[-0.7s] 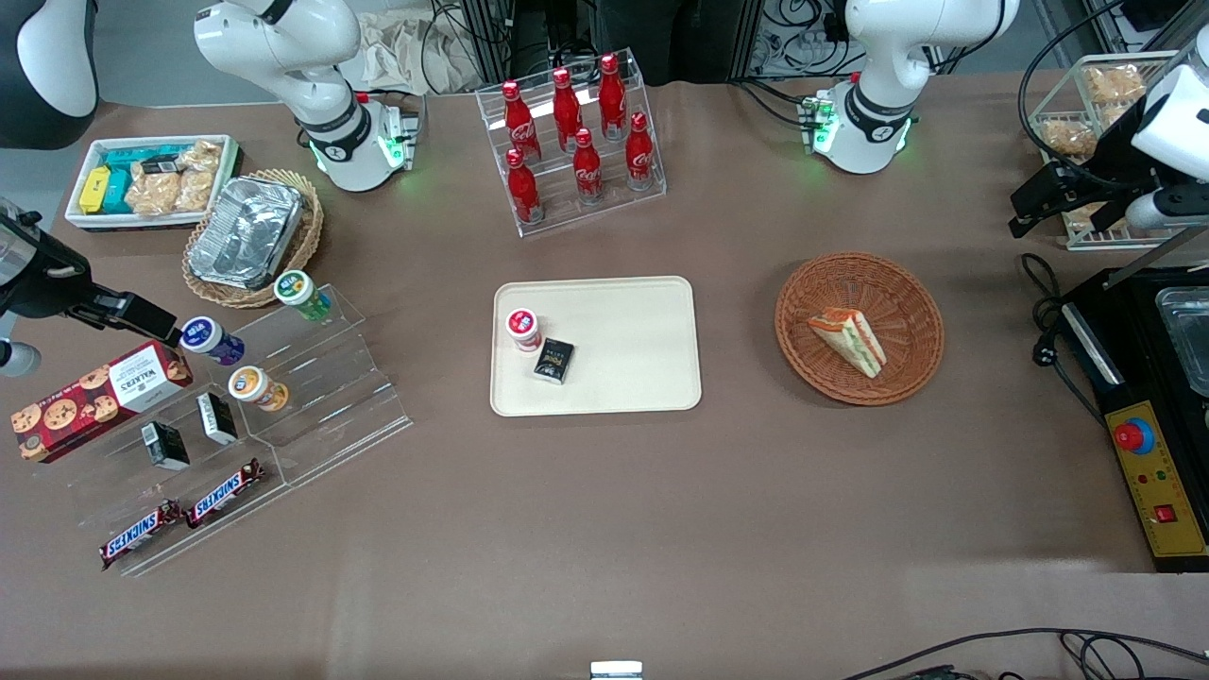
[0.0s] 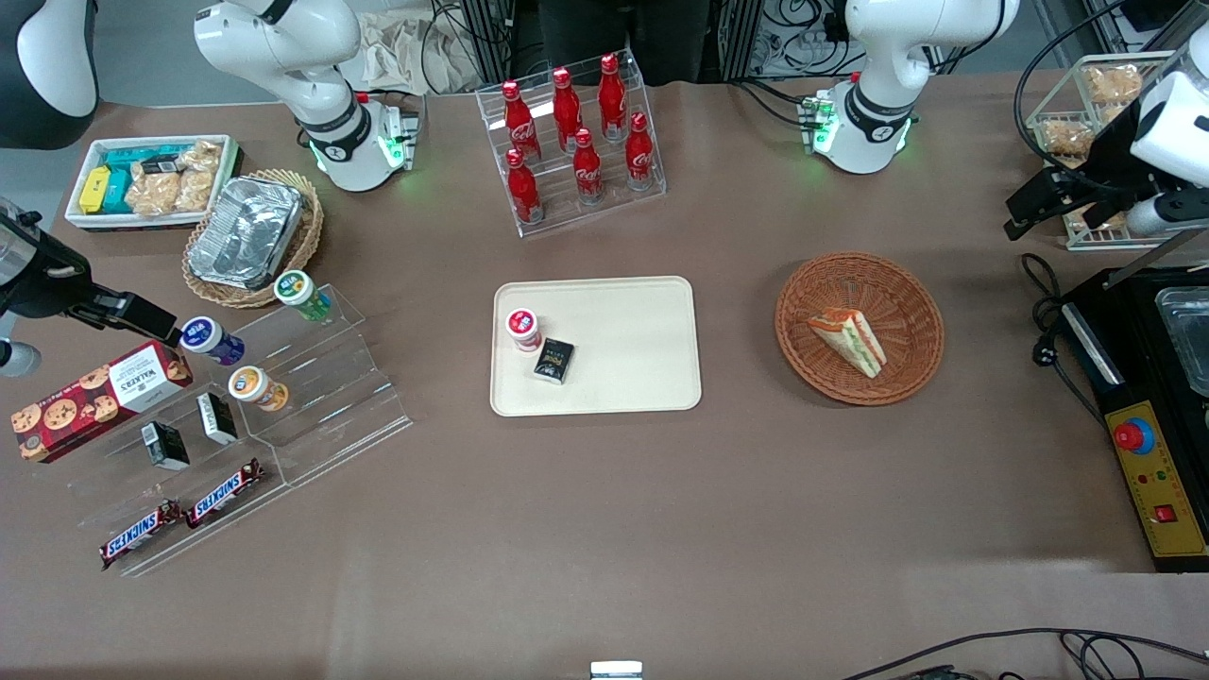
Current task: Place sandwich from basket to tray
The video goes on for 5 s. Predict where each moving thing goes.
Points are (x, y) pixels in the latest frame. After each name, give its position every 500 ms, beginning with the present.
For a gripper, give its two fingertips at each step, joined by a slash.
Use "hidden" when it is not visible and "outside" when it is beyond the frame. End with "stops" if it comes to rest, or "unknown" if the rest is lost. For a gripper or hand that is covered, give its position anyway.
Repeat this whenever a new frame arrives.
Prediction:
wrapped triangular sandwich: (850, 340) (850, 340) (850, 340) (850, 340) (850, 340) (850, 340) (848, 341) (860, 335) (858, 330) (792, 336) (702, 347)
gripper: (1010, 235)/(1079, 224) (965, 244)/(1020, 213) (925, 275)/(969, 240) (877, 311)/(914, 274) (857, 340)/(889, 302) (831, 345)/(862, 309) (830, 347)/(852, 322) (845, 339)/(857, 326) (860, 309)/(871, 302) (772, 297)/(785, 296) (684, 316)/(696, 316)

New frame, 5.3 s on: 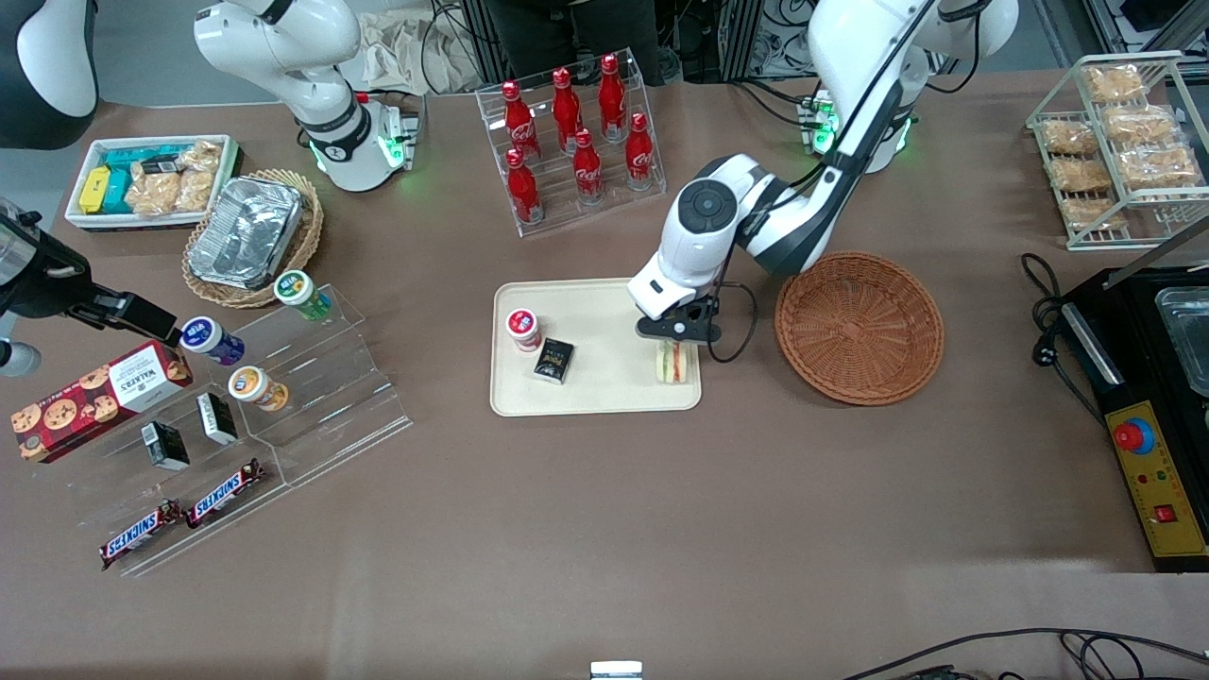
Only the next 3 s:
gripper: (665, 323)/(676, 324) (667, 333)/(679, 333) (653, 336)/(699, 338) (705, 316)/(764, 309) (844, 309)/(915, 301) (928, 293)/(1003, 283) (922, 288)/(998, 279)

